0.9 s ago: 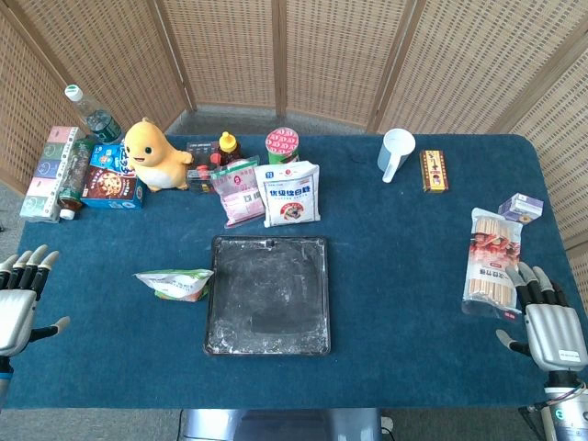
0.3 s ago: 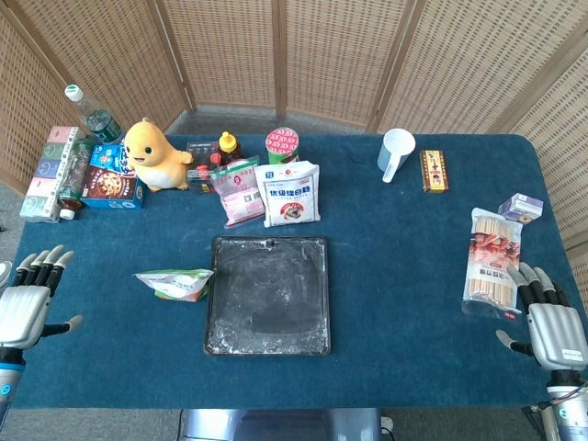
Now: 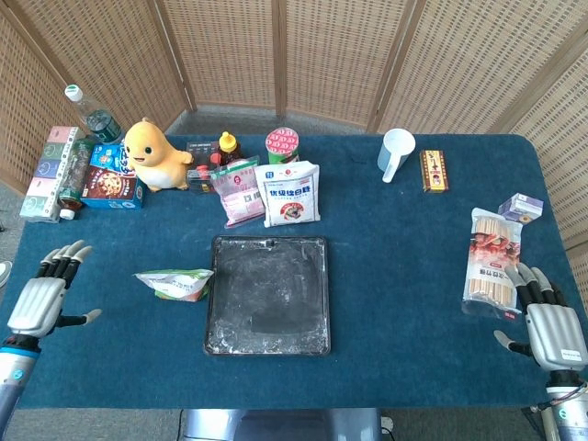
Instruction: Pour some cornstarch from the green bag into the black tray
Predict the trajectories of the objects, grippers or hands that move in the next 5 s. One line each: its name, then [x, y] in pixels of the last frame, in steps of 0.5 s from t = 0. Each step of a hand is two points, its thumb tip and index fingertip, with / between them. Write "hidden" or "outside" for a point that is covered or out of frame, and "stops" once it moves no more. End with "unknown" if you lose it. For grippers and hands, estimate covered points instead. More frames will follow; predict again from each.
green and white cornstarch bag: [176, 284] [176, 284] [182, 281] [183, 277] [188, 275] [198, 265] [219, 259] [236, 263] [248, 267] [252, 271] [253, 274]
left robot hand: [100, 311]/[91, 247] [163, 305]/[157, 245] [178, 296]/[179, 258] [177, 290]/[177, 262] [173, 286]/[175, 264] [169, 271]/[179, 252] [186, 255]/[204, 241] [187, 233]/[223, 244] [198, 237]/[240, 256] [206, 241]/[247, 262] [205, 247]/[249, 266]

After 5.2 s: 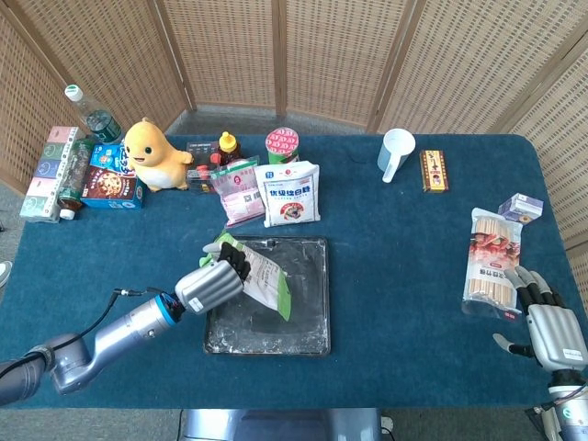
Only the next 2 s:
green and white cornstarch bag: [253, 275] [230, 259] [187, 246] [191, 265] [204, 277]
left robot hand: [204, 249]/[249, 266] [178, 250]/[216, 251] [163, 269]/[171, 239] [170, 288]/[175, 255] [171, 297]/[173, 239]

